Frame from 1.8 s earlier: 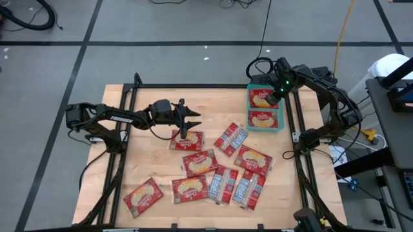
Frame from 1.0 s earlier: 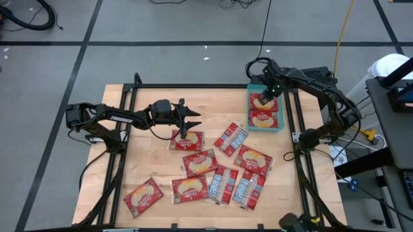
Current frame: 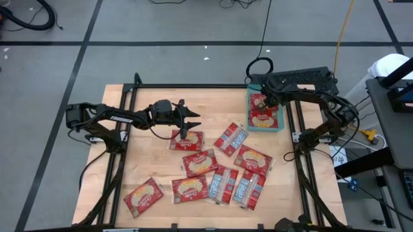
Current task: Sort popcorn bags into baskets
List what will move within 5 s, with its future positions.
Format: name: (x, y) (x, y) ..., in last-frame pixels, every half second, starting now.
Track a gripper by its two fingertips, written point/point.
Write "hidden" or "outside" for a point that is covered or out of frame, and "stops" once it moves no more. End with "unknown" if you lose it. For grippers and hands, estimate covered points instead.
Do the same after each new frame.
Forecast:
red popcorn bag: (187, 140) (187, 140) (187, 140) (187, 140) (188, 140) (197, 131) (204, 138) (206, 140) (205, 139) (208, 131) (212, 124)
robot's left gripper: (200, 116)/(201, 123) (193, 119)/(195, 125) (184, 139)/(186, 146) (176, 138)/(179, 151) (174, 144)/(175, 150) (184, 128)/(184, 129) (194, 132)/(193, 132) (196, 133)/(196, 133) (197, 132)/(197, 133) (191, 112)/(193, 118) (193, 114)/(197, 123)
robot's right gripper: (269, 101)/(270, 101) (256, 100)/(257, 99) (237, 114)/(238, 113) (235, 124)/(235, 122) (224, 126)/(225, 125) (206, 122)/(206, 120) (202, 123)/(202, 115) (204, 126)/(203, 117) (206, 140)/(205, 136) (215, 132)/(215, 132) (215, 118)/(215, 117)

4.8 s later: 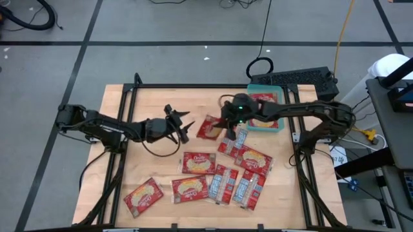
red popcorn bag: (211, 128) (213, 120) (214, 112) (210, 107) (206, 109) (206, 115) (200, 117) (200, 126) (209, 123) (219, 121) (250, 111)
robot's left gripper: (190, 113)/(195, 121) (196, 114)/(199, 123) (194, 115)/(196, 122) (201, 115)/(202, 126) (202, 115)/(203, 120) (201, 119)/(201, 120) (193, 121)/(193, 122) (192, 128)/(192, 129) (193, 128)/(193, 129) (194, 126)/(195, 135) (194, 126)/(196, 136)
robot's right gripper: (214, 125)/(214, 124) (218, 112)/(218, 111) (219, 109)/(219, 108) (216, 106)/(216, 106) (213, 106)/(213, 106) (214, 116)/(215, 113) (223, 119)/(225, 112) (212, 128)/(213, 119) (210, 124)/(210, 124) (227, 118)/(227, 118) (261, 106)/(262, 105)

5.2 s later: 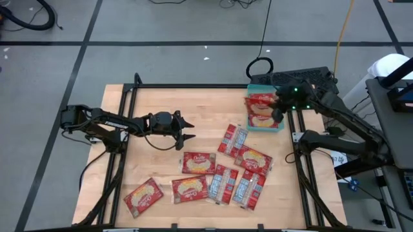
red popcorn bag: (262, 107) (262, 111) (262, 115) (263, 119) stops
robot's left gripper: (194, 127)/(195, 136) (194, 128)/(195, 135) (195, 129)/(195, 135) (195, 129)/(195, 135) (195, 129)/(195, 135) (195, 129)/(195, 135) (195, 129)/(195, 135) (193, 134)/(194, 140) (186, 145)/(187, 157) (184, 148)/(183, 157) (188, 151)/(188, 152)
robot's right gripper: (269, 106)/(269, 105) (272, 110)/(273, 110) (270, 114)/(270, 114) (268, 112)/(271, 110) (265, 108)/(270, 106) (263, 117)/(265, 116) (262, 120)/(263, 119) (255, 117)/(256, 116) (237, 127)/(237, 125) (227, 137)/(227, 135) (223, 138)/(223, 136)

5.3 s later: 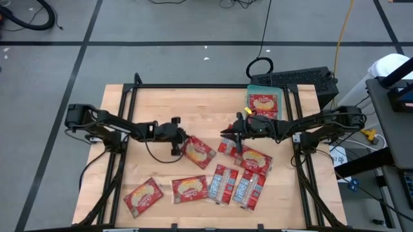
red popcorn bag: (198, 152) (201, 135) (202, 133) (203, 130) (202, 129) (202, 131) (205, 131) (210, 128) (216, 124) stops
robot's left gripper: (190, 136)/(190, 136) (195, 122)/(195, 122) (197, 120)/(197, 120) (198, 122)/(198, 122) (200, 122)/(200, 122) (200, 125)/(200, 125) (200, 124)/(200, 124) (198, 114)/(199, 118) (195, 118)/(197, 126) (201, 109)/(202, 121) (211, 120)/(211, 123)
robot's right gripper: (221, 134)/(221, 132) (217, 136)/(219, 130) (215, 134)/(217, 127) (215, 131)/(218, 124) (215, 130)/(217, 122) (215, 130)/(216, 122) (214, 134)/(214, 129) (219, 129)/(219, 129) (228, 123)/(228, 123) stops

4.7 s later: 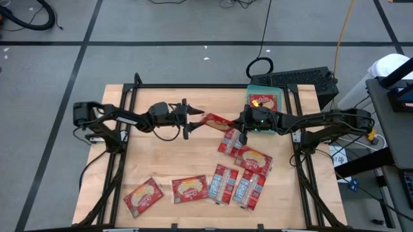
red popcorn bag: (218, 123) (217, 122) (206, 118) (208, 119) (218, 112) (232, 106) (245, 103) (259, 100) (262, 101) stops
robot's left gripper: (205, 113)/(206, 123) (210, 117)/(210, 118) (198, 114)/(198, 115) (198, 114)/(197, 114) (199, 115)/(199, 119) (201, 115)/(201, 125) (202, 124)/(201, 132) stops
robot's right gripper: (228, 124)/(228, 124) (227, 123)/(227, 122) (225, 122)/(226, 116) (219, 121)/(219, 116) (225, 112)/(225, 112) (254, 92)/(254, 91) (272, 90)/(272, 89) (269, 96)/(269, 96) (269, 95)/(272, 94) (272, 89)/(277, 86) (264, 106)/(267, 104)

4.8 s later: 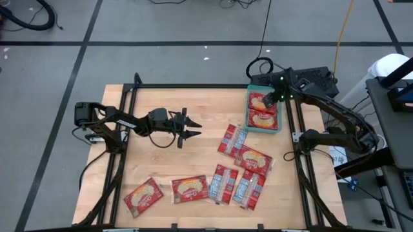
red and blue popcorn bag: (232, 140) (232, 140) (232, 140) (232, 140) (232, 140) (233, 140) (235, 140) (234, 130) (225, 113) (221, 117) (219, 118)
robot's left gripper: (202, 127)/(201, 133) (202, 126)/(201, 133) (202, 125)/(202, 132) (203, 129)/(203, 135) (210, 137)/(210, 149) (220, 142)/(221, 153) (220, 145)/(221, 148) (219, 128)/(219, 129) (212, 110)/(212, 110) (210, 112)/(210, 112) (207, 113)/(207, 113)
robot's right gripper: (267, 97)/(271, 94) (266, 112)/(268, 111) (268, 108)/(269, 106) (262, 101)/(264, 100) (241, 118)/(242, 116) (241, 121)/(242, 119) (242, 122)/(243, 120) (241, 124)/(242, 122) (230, 120)/(233, 114) (223, 124)/(226, 116) (224, 124)/(227, 116)

